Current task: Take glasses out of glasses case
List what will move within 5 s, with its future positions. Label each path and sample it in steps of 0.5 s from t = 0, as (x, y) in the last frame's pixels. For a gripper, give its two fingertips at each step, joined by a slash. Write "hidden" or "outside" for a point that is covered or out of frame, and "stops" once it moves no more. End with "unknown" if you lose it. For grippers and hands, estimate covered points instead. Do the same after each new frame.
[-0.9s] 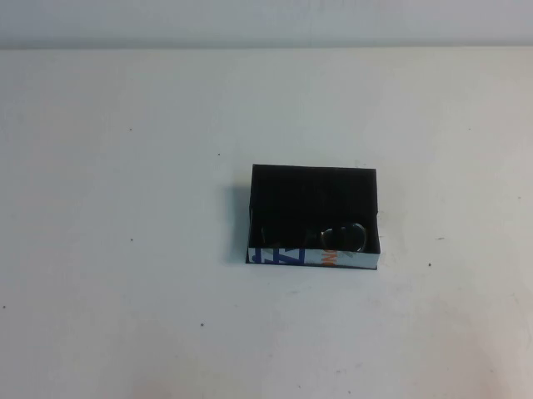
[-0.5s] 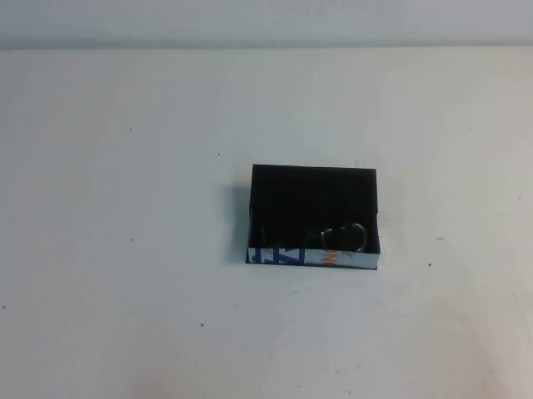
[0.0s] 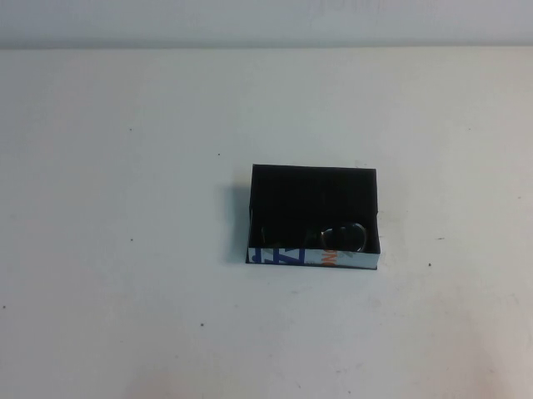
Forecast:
robot's right gripper: outside outside outside (518, 252)/(518, 252) (388, 247)/(390, 227) (317, 246)/(319, 213) (308, 249)/(310, 220) (310, 244)/(312, 219) (310, 249)/(313, 225) (310, 255)/(312, 231) (308, 260)/(309, 237)

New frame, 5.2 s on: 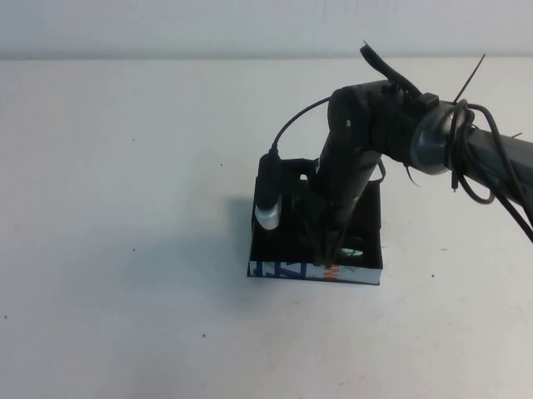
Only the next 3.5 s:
black-framed glasses: (315, 249) (421, 235) (484, 241) (479, 279) stops
robot's right gripper: (308, 252)/(308, 243) (378, 149)/(382, 147) (490, 270)/(496, 271) (472, 273)/(481, 274) (504, 218)/outside outside outside outside

